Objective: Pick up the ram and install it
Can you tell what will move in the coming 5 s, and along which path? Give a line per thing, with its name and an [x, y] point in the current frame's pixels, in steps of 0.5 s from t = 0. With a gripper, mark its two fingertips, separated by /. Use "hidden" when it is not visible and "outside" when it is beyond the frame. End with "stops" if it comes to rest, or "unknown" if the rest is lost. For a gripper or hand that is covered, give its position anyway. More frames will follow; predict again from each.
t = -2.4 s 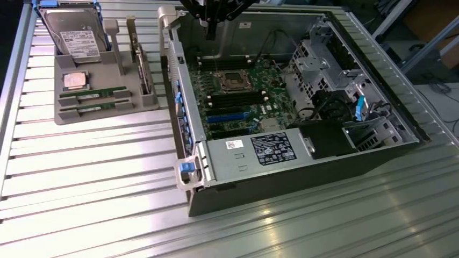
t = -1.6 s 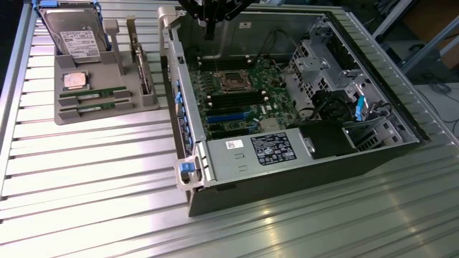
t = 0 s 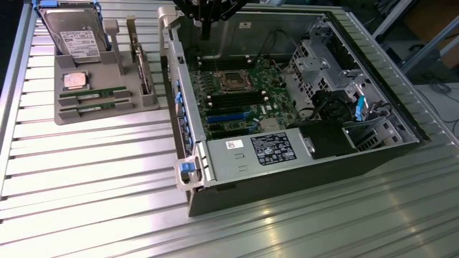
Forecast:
gripper: [189, 77]/[189, 77] [187, 77]/[187, 77] [185, 77]/[185, 77] [182, 77]/[182, 77] [179, 77]/[179, 77] [176, 77]/[176, 77] [173, 77]/[173, 77] [172, 77]/[172, 77] [170, 77]/[170, 77] [167, 76]/[167, 76] [165, 76]/[165, 76]

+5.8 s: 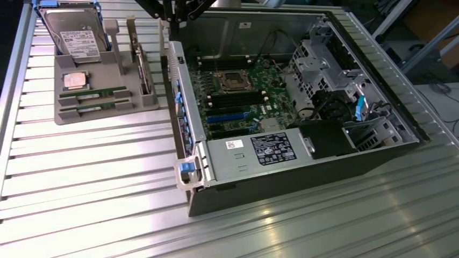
gripper: [161, 76]/[161, 76] [160, 76]/[160, 76] [158, 76]/[158, 76] [156, 76]/[156, 76] [154, 76]/[154, 76] [152, 76]/[152, 76] [151, 76]/[151, 76] [149, 76]/[149, 76] [147, 76]/[147, 76] stops

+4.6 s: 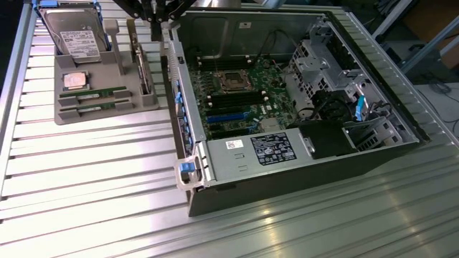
gripper: [146, 76]/[145, 76] [144, 76]/[144, 76] [143, 76]/[143, 76] [141, 76]/[141, 76] [139, 75]/[139, 75] [138, 75]/[138, 75] [136, 75]/[136, 75] [136, 75]/[135, 75] [133, 75]/[133, 75] [130, 75]/[130, 75] [127, 75]/[127, 75]

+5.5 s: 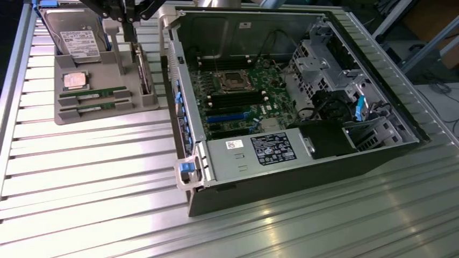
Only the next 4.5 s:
gripper: [124, 75]/[124, 75] [122, 75]/[121, 75] [119, 75]/[119, 75] [117, 75]/[117, 75] [116, 75]/[116, 75] [114, 75]/[114, 75] [113, 74]/[113, 74] stops

